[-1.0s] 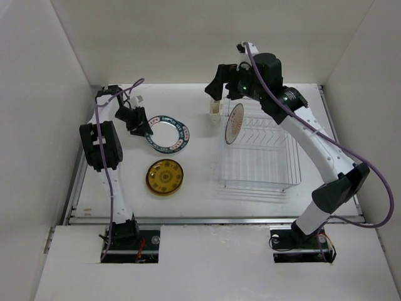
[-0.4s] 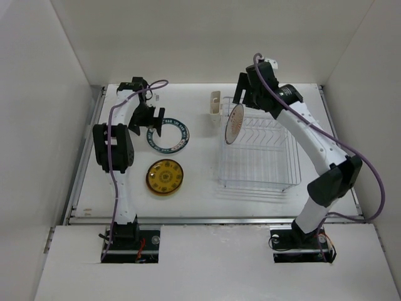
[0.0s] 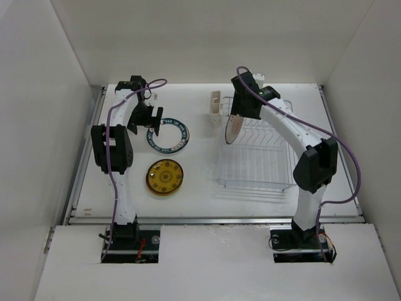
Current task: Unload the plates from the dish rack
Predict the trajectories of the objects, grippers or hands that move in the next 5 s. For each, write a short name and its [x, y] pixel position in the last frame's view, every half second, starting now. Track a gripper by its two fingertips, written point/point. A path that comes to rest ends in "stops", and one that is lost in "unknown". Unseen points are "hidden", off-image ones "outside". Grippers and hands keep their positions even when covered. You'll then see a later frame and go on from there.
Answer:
white plate with orange sunburst: [234, 124] [234, 124] [234, 124] [236, 121] [243, 100] [198, 115] [178, 125] [173, 126] [170, 131] [170, 135] [171, 135]
robot's left gripper: [137, 133]/[158, 135] [145, 136]/[165, 139] [148, 136]/[167, 139] [138, 125]/[159, 129] [149, 118]/[167, 121] [162, 121]/[177, 122] [157, 128]/[167, 127] [162, 128]/[163, 128] [155, 130]/[156, 129] [146, 137]/[165, 135] [120, 119]/[143, 120]
robot's right gripper: [238, 113]/[253, 115] [238, 116]/[250, 118] [242, 117]/[246, 118] [246, 117]/[246, 117] [263, 91]/[263, 91] [207, 107]/[207, 107] [192, 115]/[192, 115] [188, 119]/[196, 117] [196, 104]/[214, 101] [203, 100]/[223, 97] [235, 95]/[259, 97]

